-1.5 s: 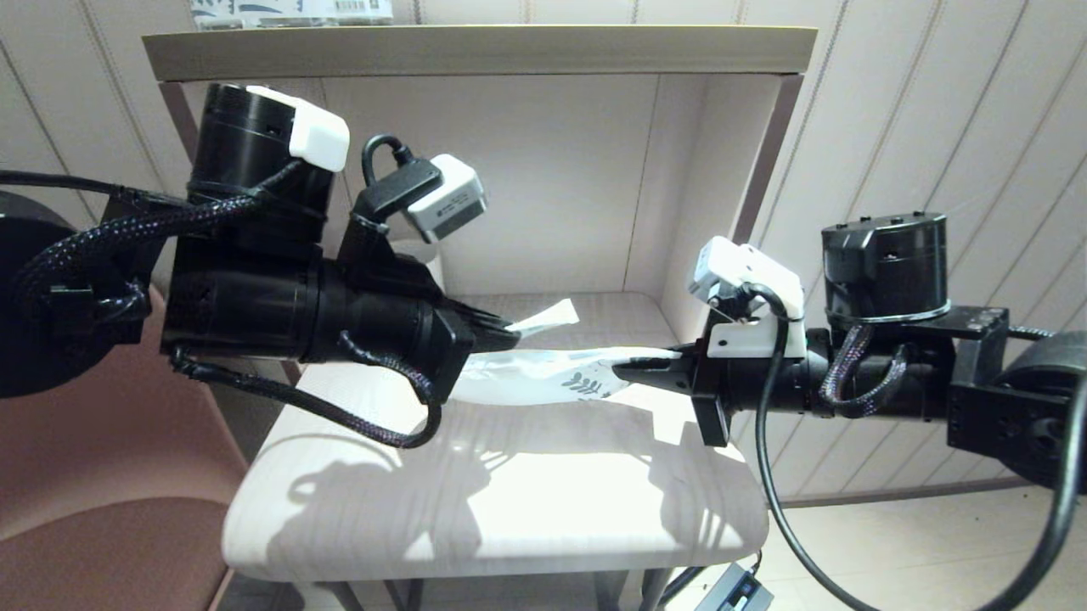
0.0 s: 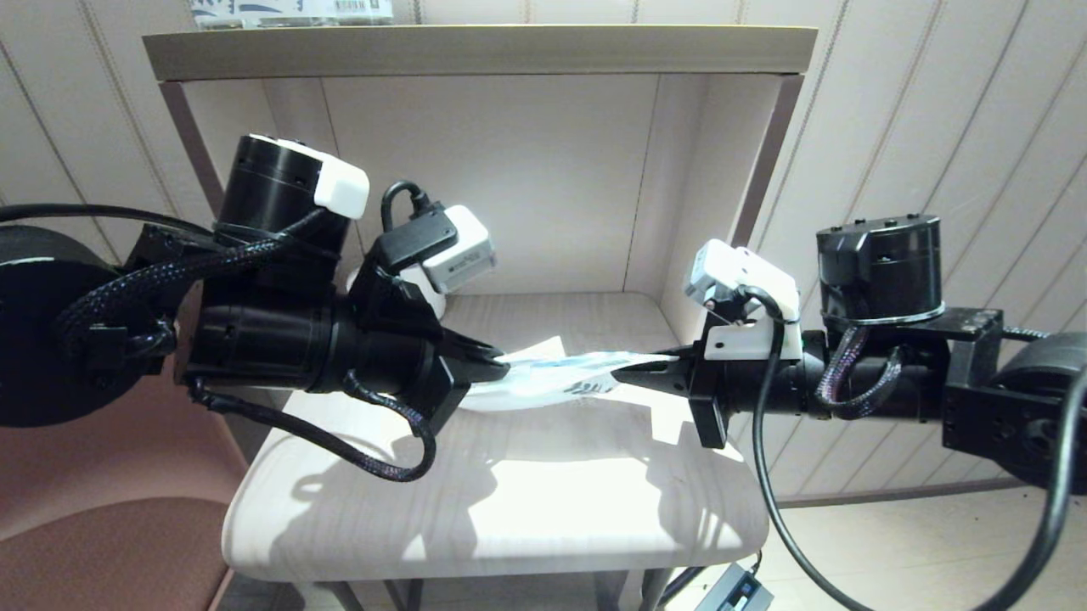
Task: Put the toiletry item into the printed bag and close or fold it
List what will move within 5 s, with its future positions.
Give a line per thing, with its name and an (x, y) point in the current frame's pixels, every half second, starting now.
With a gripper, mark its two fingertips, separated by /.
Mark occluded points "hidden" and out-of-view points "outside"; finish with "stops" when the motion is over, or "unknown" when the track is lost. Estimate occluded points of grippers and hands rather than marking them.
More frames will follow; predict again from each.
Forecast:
white printed bag: (552, 377) (548, 368) (546, 362) (549, 364) (551, 366) (555, 371) (562, 372) (553, 359) (549, 353) (544, 359) (542, 363)
robot's left gripper: (505, 359)/(507, 363) (498, 338)/(501, 342) (511, 339)/(514, 343) (529, 351)/(531, 355) (533, 335)/(536, 339) (536, 352)/(538, 356) (542, 360)/(544, 364) (534, 362)/(537, 366) (525, 367)/(527, 372) (520, 331)/(523, 335) (519, 330)/(522, 333)
robot's right gripper: (613, 376)/(615, 374) (613, 368)/(614, 366) (613, 362)/(614, 360) (614, 364)/(615, 361) (615, 369)/(616, 367) (615, 371)/(616, 368) (614, 372)/(615, 369) (610, 356)/(611, 354) (603, 350)/(605, 348) (604, 358)/(605, 356) (605, 364)/(606, 362)

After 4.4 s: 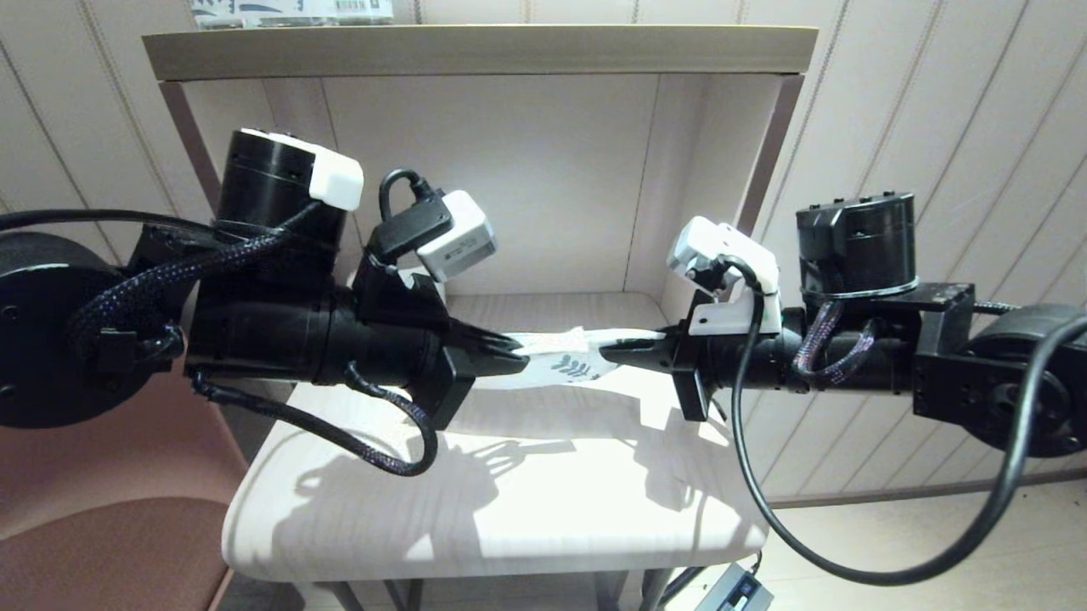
robot's left gripper: (523, 350)/(526, 354) (518, 320)/(521, 324) (523, 345)/(525, 348) (522, 344)/(524, 348) (514, 332)/(516, 336) (504, 321)/(506, 326) (506, 336)/(508, 341) (510, 352)/(512, 356) (494, 322)/(496, 326) (488, 349)/(489, 354) (481, 296)/(482, 301)

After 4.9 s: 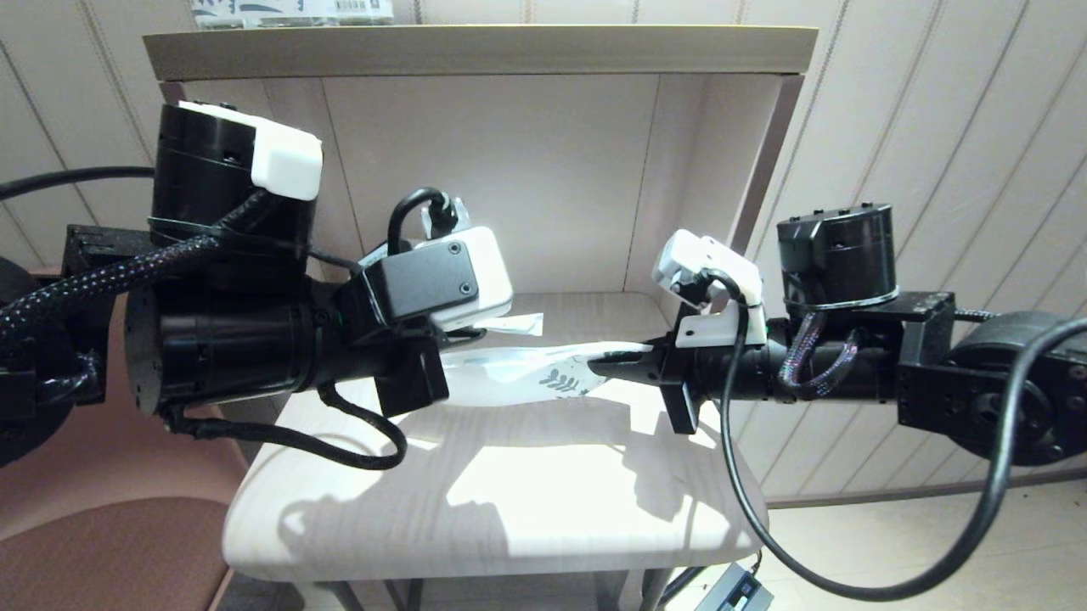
robot's left gripper: (483, 318)/(485, 324) (473, 281)/(474, 286) (468, 288)/(468, 294) (473, 300)/(473, 306) (480, 329)/(480, 335) (490, 334)/(489, 339) (490, 313)/(489, 319) (489, 327)/(489, 332) (488, 328)/(487, 333) (492, 343)/(491, 348) (497, 361)/(496, 366)
robot's right gripper: (591, 369)/(592, 367) (592, 372)/(593, 369) (594, 381)/(595, 378) (589, 378)/(591, 375) (589, 383)/(590, 380) (589, 386)/(591, 383) stops

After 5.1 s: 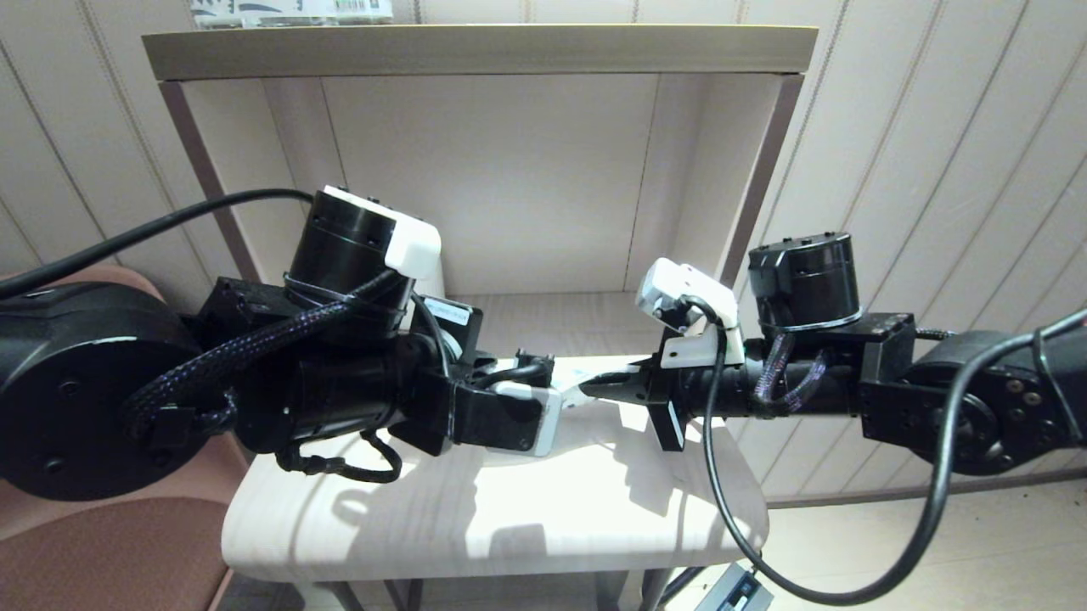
white printed bag: (521, 385) (520, 377) (532, 358) (533, 357) (534, 362) (535, 363) (535, 360) stops
robot's left gripper: (496, 363)/(495, 368) (479, 363)/(478, 368) (464, 299)/(464, 305) (450, 309)/(450, 315) (470, 335)/(470, 341) (483, 340)/(483, 345) (489, 346)/(489, 351) (485, 326)/(485, 332) (476, 311)/(476, 316) (471, 310)/(471, 315) (479, 316)/(479, 321)

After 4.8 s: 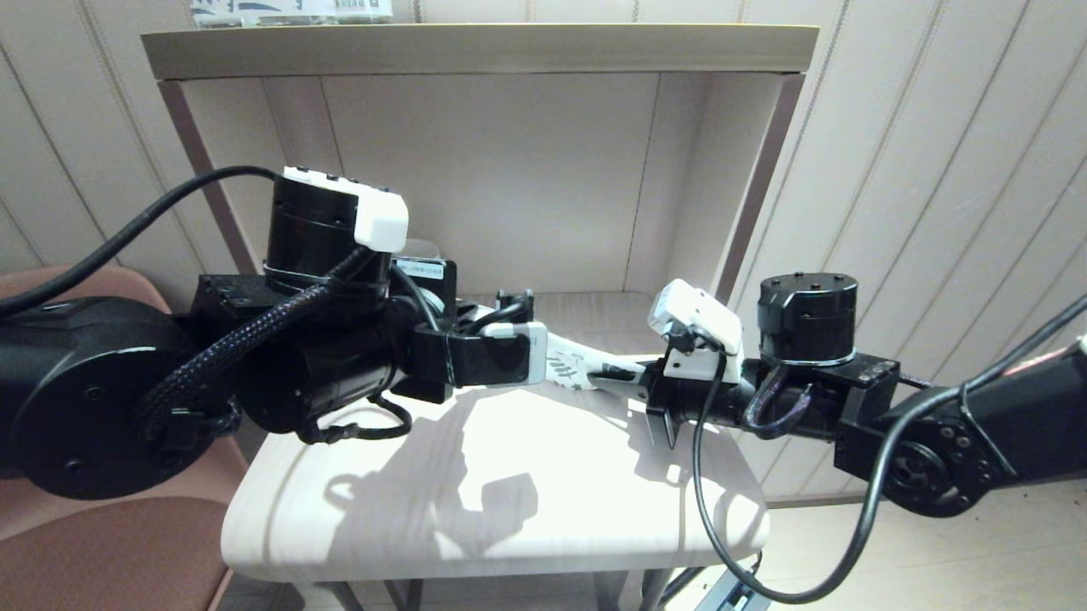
robot's left gripper: (477, 309)/(477, 314) (479, 323)/(479, 328) (480, 329)/(480, 334) (472, 271)/(472, 276) (466, 284)/(466, 289) (452, 322)/(451, 327) (449, 333)/(448, 338) (445, 328)/(445, 334) (444, 342)/(444, 347) (448, 342)/(448, 348) (449, 357)/(449, 363)

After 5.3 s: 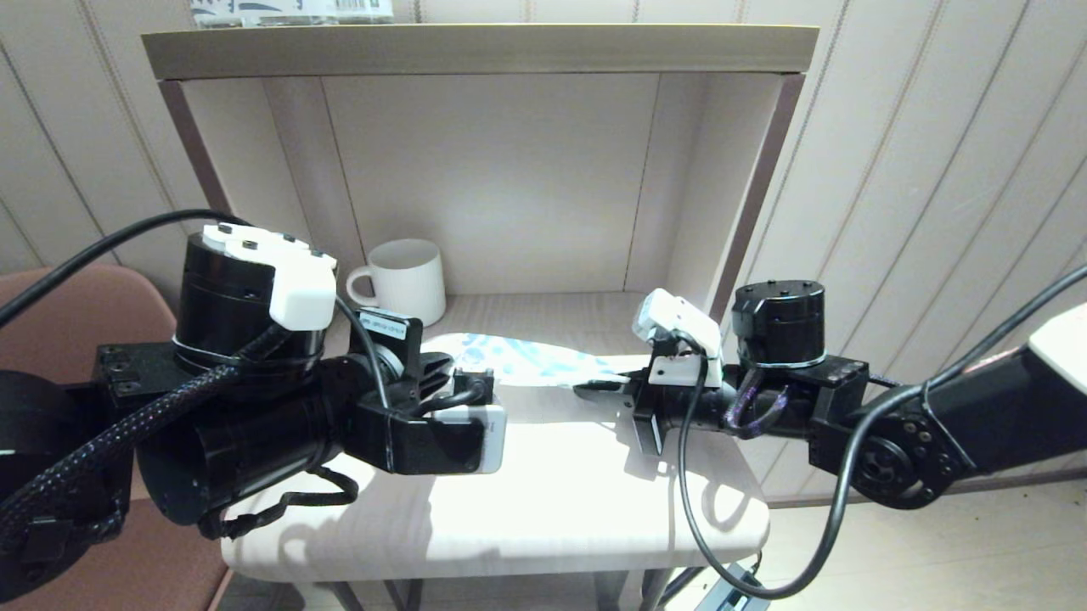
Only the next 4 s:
robot's left gripper: (452, 362)/(452, 367) (470, 347)/(470, 352) (473, 338)/(473, 343) (435, 273)/(437, 278) (449, 281)/(451, 285) (460, 244)/(463, 248) (477, 262)/(478, 267) (482, 275)/(483, 280) (482, 284)/(482, 289)
robot's right gripper: (577, 393)/(578, 391) (576, 397)/(577, 395) (579, 390)/(581, 388) (593, 387)/(594, 385) (598, 372)/(599, 370) stops

